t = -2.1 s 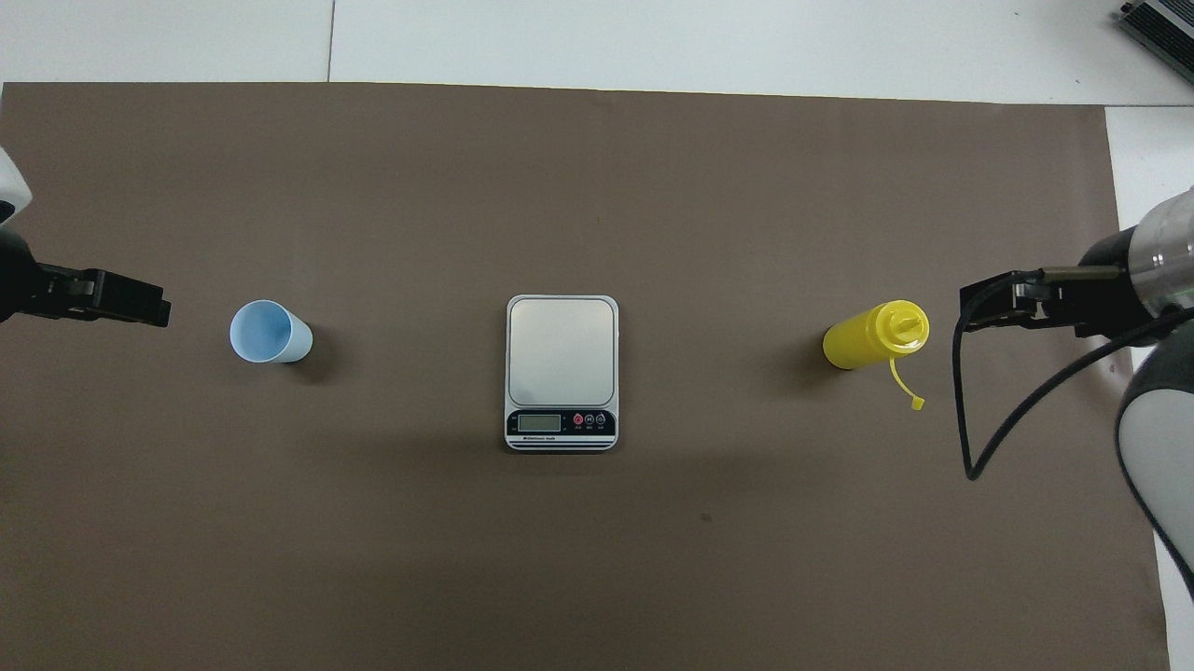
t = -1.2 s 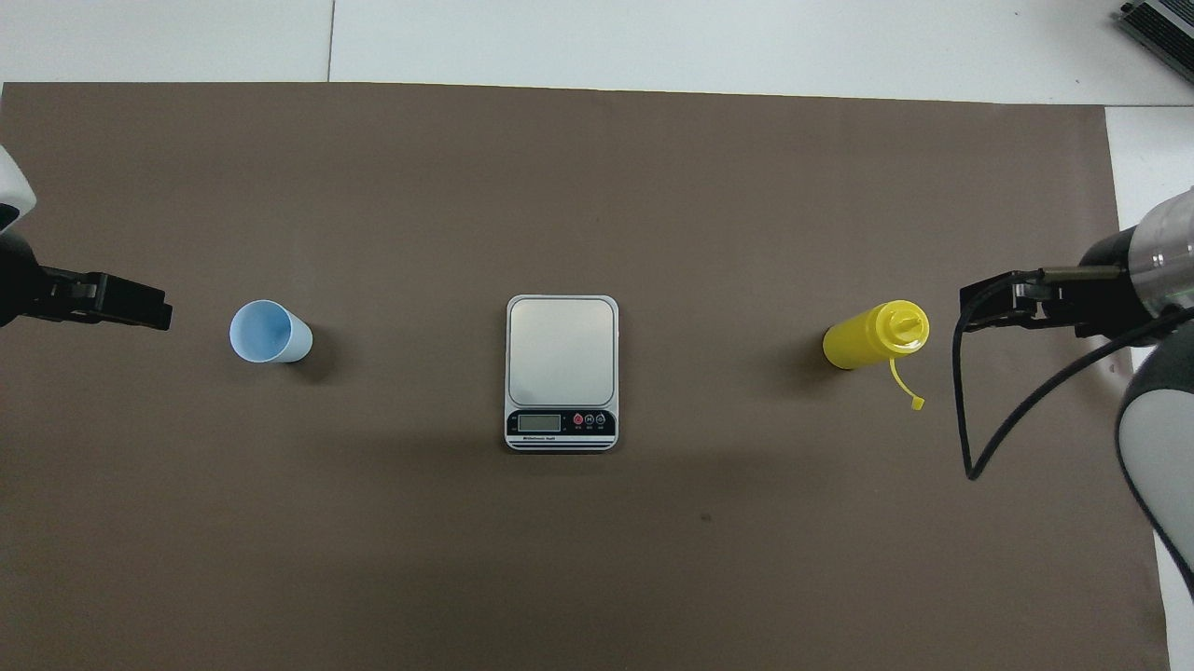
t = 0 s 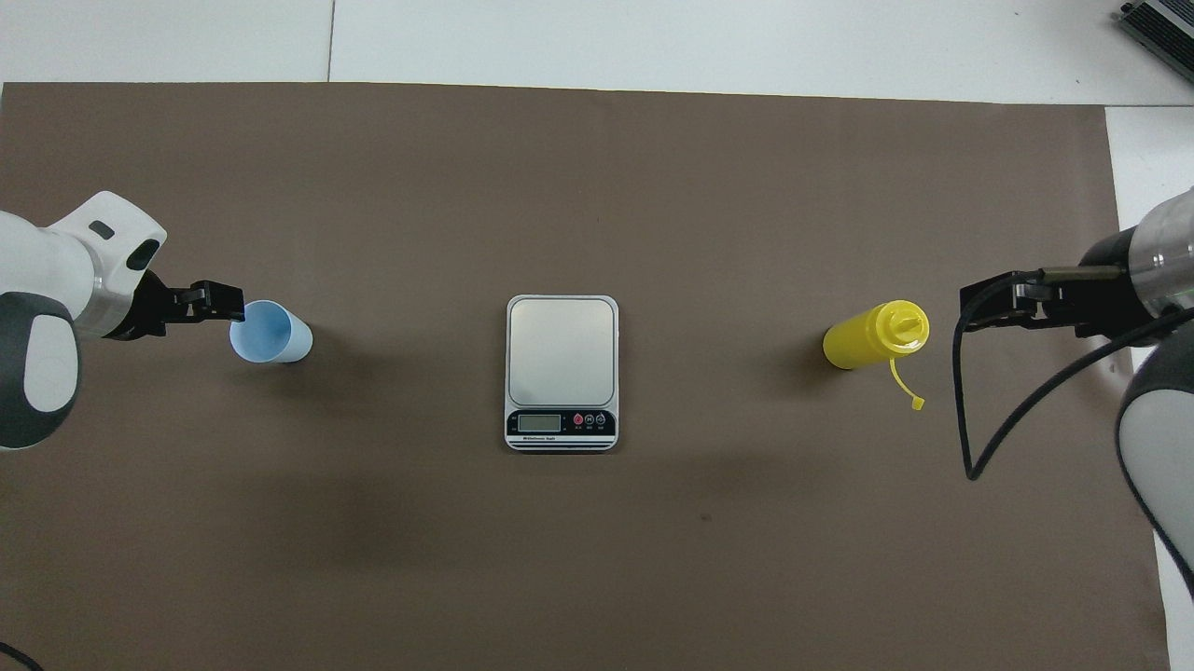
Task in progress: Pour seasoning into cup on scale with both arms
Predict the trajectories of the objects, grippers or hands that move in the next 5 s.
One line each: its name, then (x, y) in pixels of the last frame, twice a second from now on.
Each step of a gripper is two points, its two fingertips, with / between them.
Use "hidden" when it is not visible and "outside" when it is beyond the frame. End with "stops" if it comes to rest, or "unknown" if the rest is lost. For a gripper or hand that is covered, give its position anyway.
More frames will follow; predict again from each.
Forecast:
blue plastic cup: (271, 334) (271, 334) (272, 334) (269, 332) (254, 283) (466, 293) (535, 316) (560, 333) stops
robot's left gripper: (233, 310)/(159, 325) (258, 319)/(189, 337) (266, 332)/(211, 348) (244, 336)/(241, 336) (229, 289)/(226, 290) (437, 299)/(434, 300) (522, 323)/(519, 323) (539, 341)/(536, 342) (537, 339)/(534, 339) (538, 335)/(528, 337) (512, 296)/(444, 312)

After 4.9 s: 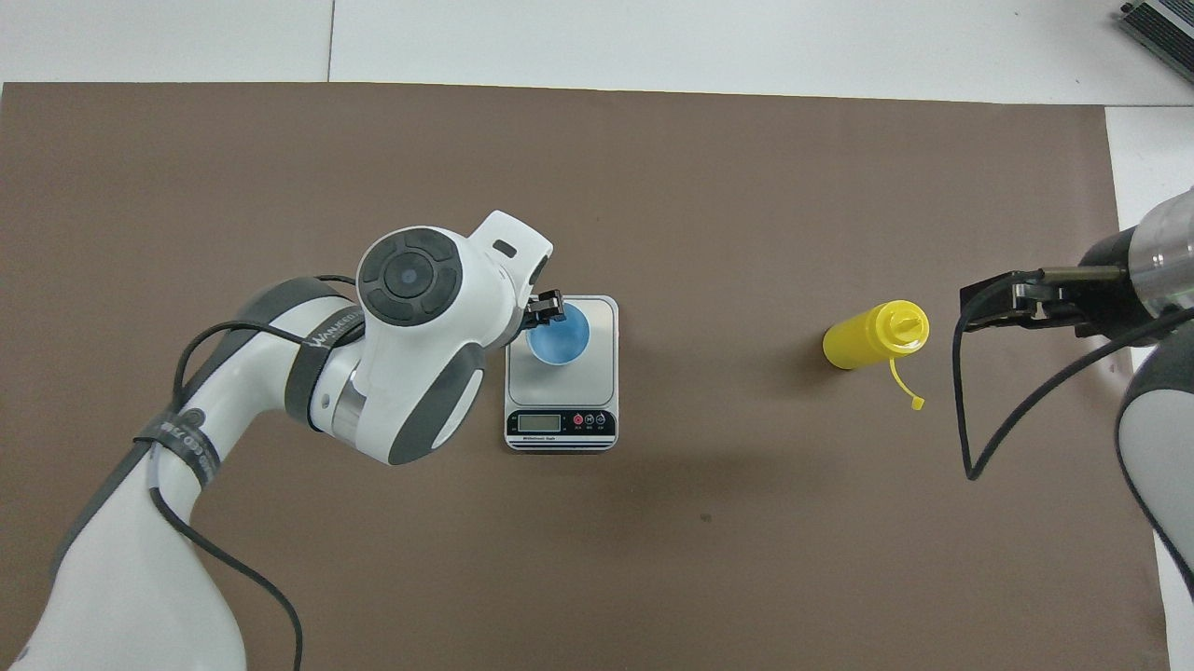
robot's left gripper: (531, 307)/(472, 321) (364, 287)/(281, 293) (215, 312)/(121, 305) (183, 317)/(80, 309) (164, 320)/(61, 314) (165, 321)/(62, 316) (165, 321)/(62, 316) (165, 321)/(62, 316) (165, 325)/(63, 319) (149, 323)/(45, 320) (147, 323)/(44, 321)
robot's right gripper: (1077, 323)/(970, 318) (1077, 323)/(970, 318) (1077, 323)/(970, 318) (1079, 349)/(972, 345) (1104, 360)/(996, 349) (1063, 339)/(987, 287) (1021, 323)/(968, 252) (968, 312)/(932, 244) (917, 348)/(886, 286) (878, 377)/(852, 315) (877, 359)/(860, 314)

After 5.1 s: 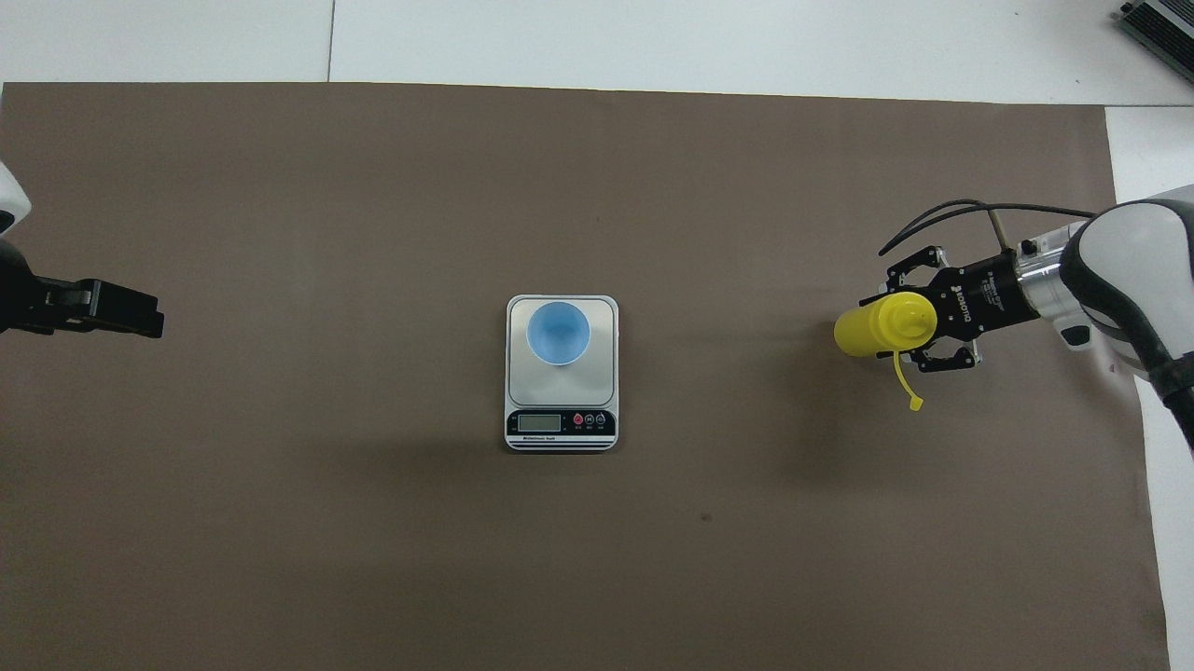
yellow squeeze bottle: (884, 326) (815, 272) (729, 256) (692, 244) (686, 230) (684, 223) (676, 230) (669, 238) (663, 239) (663, 235) (684, 218)
robot's right gripper: (877, 352)/(862, 306) (807, 306)/(798, 256) (741, 282)/(731, 230) (713, 255)/(697, 205) (703, 240)/(687, 192) (693, 241)/(671, 197) (692, 254)/(667, 212) (683, 254)/(654, 214) (681, 253)/(649, 215) (683, 249)/(650, 211) (689, 241)/(657, 202)

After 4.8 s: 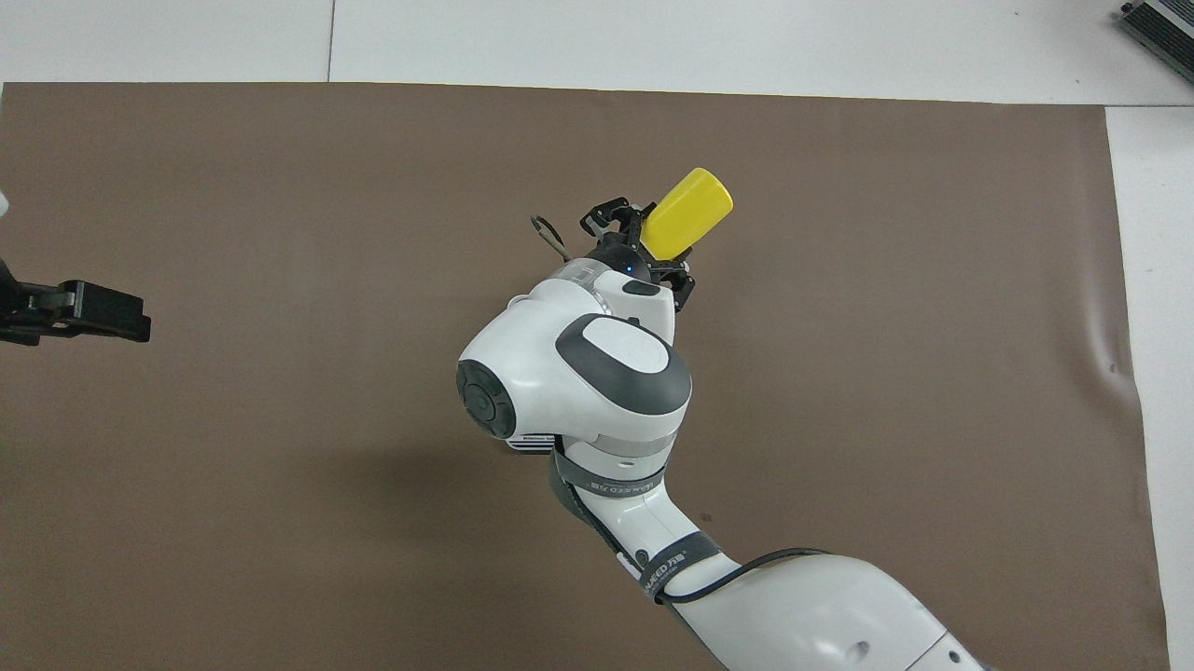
yellow squeeze bottle: (664, 233) (710, 199) (760, 177) (810, 170) (866, 195) (907, 233) (919, 283) (895, 324) (869, 330) (869, 330) (856, 337)
robot's right gripper: (683, 247)/(651, 208) (714, 223)/(686, 181) (772, 198)/(759, 143) (825, 198)/(826, 139) (878, 233)/(876, 176) (895, 271)/(895, 216) (904, 315)/(912, 266) (875, 348)/(885, 303) (849, 355)/(857, 313) stops

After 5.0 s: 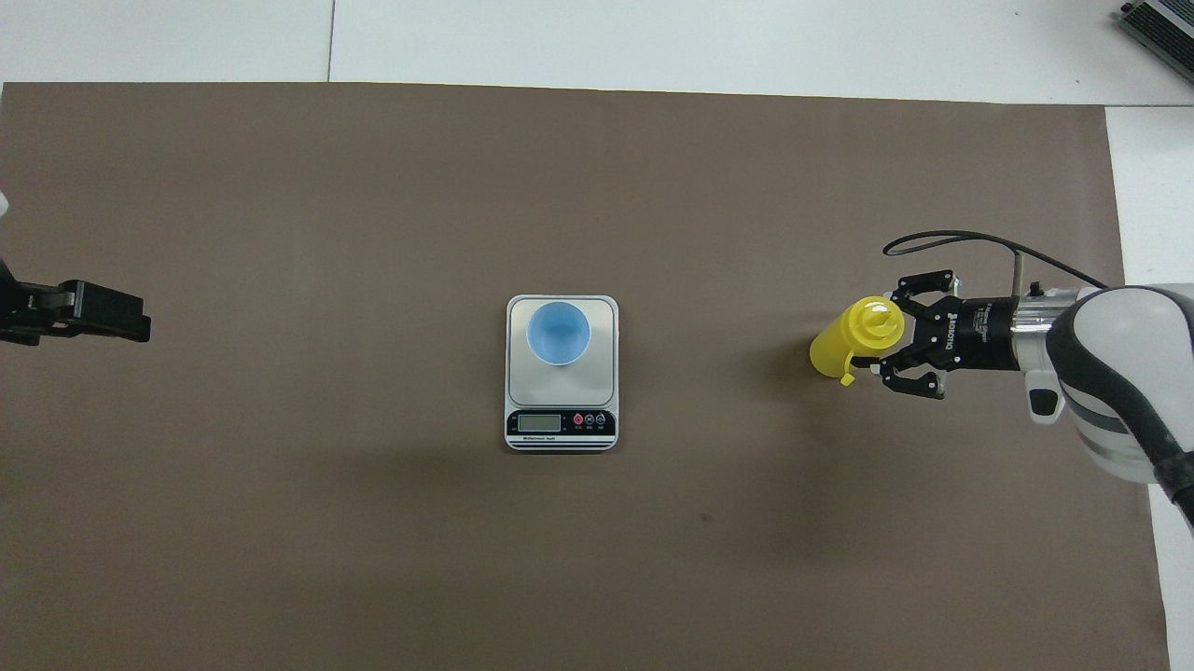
robot's right gripper: (851, 359)/(860, 308) (883, 368)/(890, 297) (939, 362)/(927, 284) (943, 377)/(885, 318) (1032, 345)/(943, 325) (1032, 316)/(937, 300) (1013, 328)/(916, 318) (1003, 338)/(905, 330) (1004, 345)/(906, 337) (995, 348)/(897, 341) (999, 332)/(901, 323)

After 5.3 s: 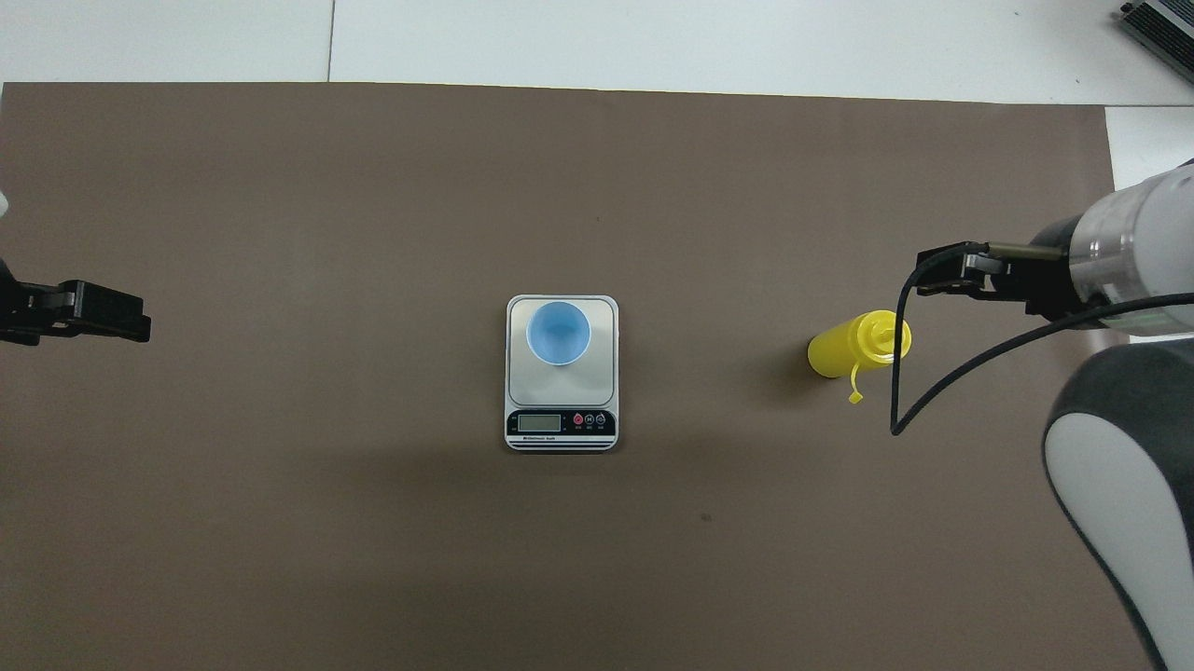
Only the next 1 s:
robot's right gripper: (1027, 300)/(927, 282) (1095, 286)/(990, 261) (1100, 309)/(996, 292)

